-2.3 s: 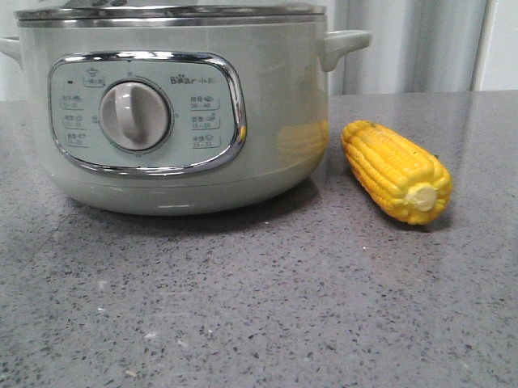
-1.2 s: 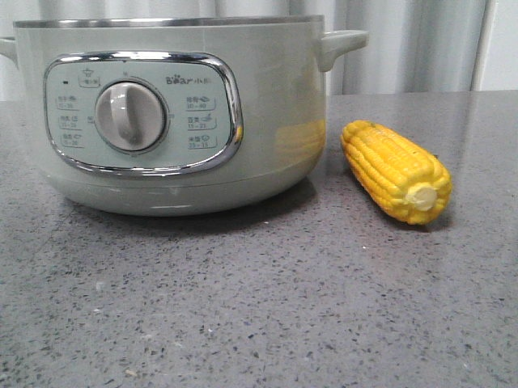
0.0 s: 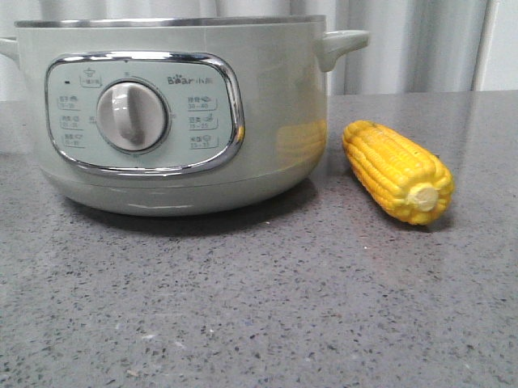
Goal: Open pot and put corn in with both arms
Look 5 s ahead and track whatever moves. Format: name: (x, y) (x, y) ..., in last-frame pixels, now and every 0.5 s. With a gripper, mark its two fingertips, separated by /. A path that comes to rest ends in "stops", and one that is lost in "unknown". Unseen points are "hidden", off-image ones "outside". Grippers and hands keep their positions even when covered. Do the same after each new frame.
glass pot lid: hidden (6, 144) (11, 162) (13, 168) stops
yellow corn cob: (397, 172) (397, 172) (397, 172) (397, 172) (397, 172) (406, 172) (489, 16) hidden hidden hidden hidden
right black gripper: outside outside outside outside (372, 159)/(447, 167) (402, 185)/(458, 174) outside outside outside (245, 11)/(257, 0) outside

